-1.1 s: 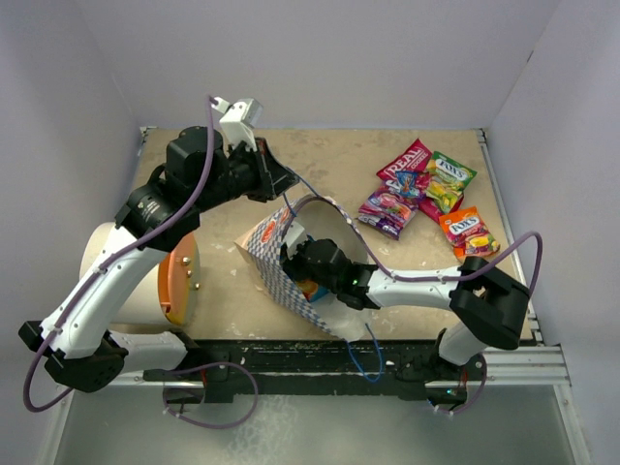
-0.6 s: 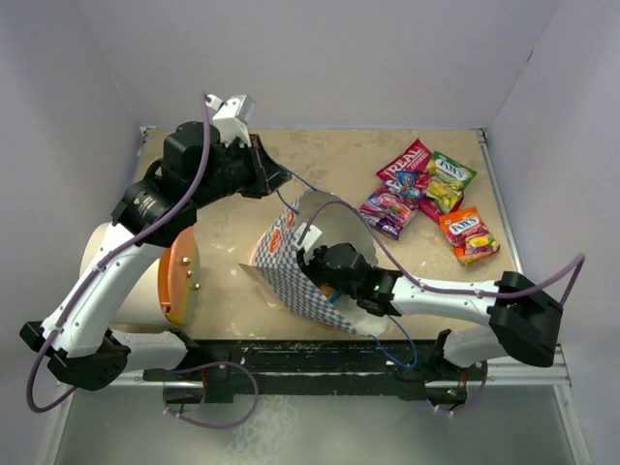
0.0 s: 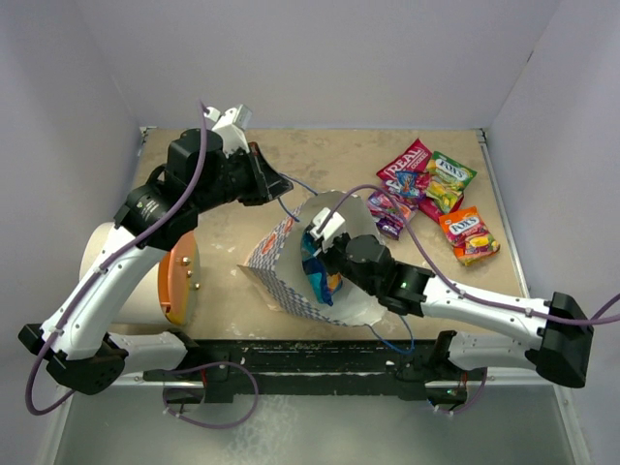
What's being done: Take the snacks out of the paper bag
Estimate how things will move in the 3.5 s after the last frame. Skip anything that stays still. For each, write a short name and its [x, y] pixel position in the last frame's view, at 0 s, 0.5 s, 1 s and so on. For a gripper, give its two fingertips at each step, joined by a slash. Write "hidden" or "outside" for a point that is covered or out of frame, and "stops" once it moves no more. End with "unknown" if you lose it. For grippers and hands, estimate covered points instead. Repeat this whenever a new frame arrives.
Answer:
blue checkered paper bag: [314, 261] [303, 251] [298, 236] [293, 236] [284, 232] [279, 231] [273, 230] [273, 230]
blue snack packet: [321, 268] [314, 221] [350, 159] [408, 174] [451, 234] [422, 247] stops
robot's left gripper: [291, 184]/[291, 184] [294, 185]/[294, 185] [278, 179]/[278, 179] [259, 173]/[259, 173] [252, 176]/[259, 176] [215, 164]/[256, 165] [189, 162]/[233, 160] [151, 163]/[194, 157]
robot's right gripper: [312, 241]/[312, 241] [312, 193]/[312, 193] [356, 116]/[356, 116] [441, 132]/[441, 132] [466, 207]/[466, 207] [418, 198]/[437, 199] [415, 172]/[454, 177] [434, 152]/[474, 153]

